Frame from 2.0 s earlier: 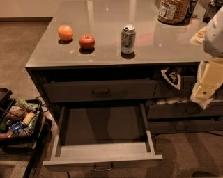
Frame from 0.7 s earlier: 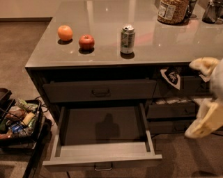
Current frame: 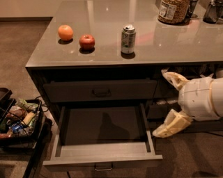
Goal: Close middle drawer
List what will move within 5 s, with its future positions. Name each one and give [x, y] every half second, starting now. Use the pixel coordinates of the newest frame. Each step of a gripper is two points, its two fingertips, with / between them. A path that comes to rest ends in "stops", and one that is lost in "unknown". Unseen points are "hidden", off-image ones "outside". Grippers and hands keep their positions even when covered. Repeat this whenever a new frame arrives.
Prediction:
robot gripper: [164, 74]/[154, 134] [163, 74]/[153, 134] [161, 75]/[154, 135] [158, 94]/[161, 154] [155, 110]/[157, 167] [152, 123]/[147, 175] [152, 126]/[144, 177] [148, 134]/[143, 167] [145, 145]/[143, 153] [141, 147]/[140, 151] [134, 147]/[134, 153]

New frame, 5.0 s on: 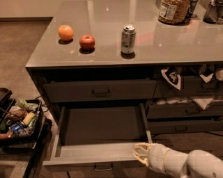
gray drawer with metal handle: [103, 136] [103, 136] [103, 136] [103, 136] [103, 136] [103, 134] [103, 133] [103, 130] [103, 127] [103, 123] [103, 122]
robot gripper: [134, 147]/[134, 153] [130, 148]/[129, 153] [127, 151]/[126, 156] [124, 157]/[123, 161] [124, 161]/[123, 164] [124, 160]/[123, 163] [124, 160]/[123, 162] [122, 156]/[120, 159] [120, 150]/[119, 153] [119, 144]/[118, 147] [119, 145]/[118, 147]

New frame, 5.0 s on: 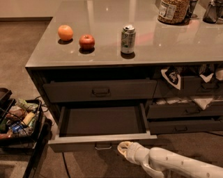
gray drawer with metal handle: [103, 122] [103, 119] [103, 114] [103, 109] [102, 105] [102, 105] [102, 105] [102, 102] stops
robot gripper: [119, 145]/[118, 147] [120, 141]/[119, 143] [120, 136]/[120, 138] [120, 130]/[120, 132] [120, 124]/[120, 126] [120, 123]/[119, 125] [117, 122]/[117, 124] [118, 120]/[117, 122] [117, 118]/[117, 120] [117, 116]/[116, 118] [116, 116]/[116, 118]

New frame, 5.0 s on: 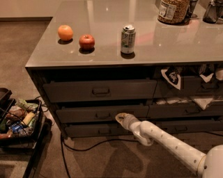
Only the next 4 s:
robot gripper: [116, 116]/[116, 118] [117, 117]/[116, 119] [118, 123]/[118, 125] [121, 132]/[120, 135] [128, 140]/[127, 142] [137, 147]/[136, 150] [148, 144]/[147, 147] [147, 145]/[146, 149] [146, 147]/[145, 150]

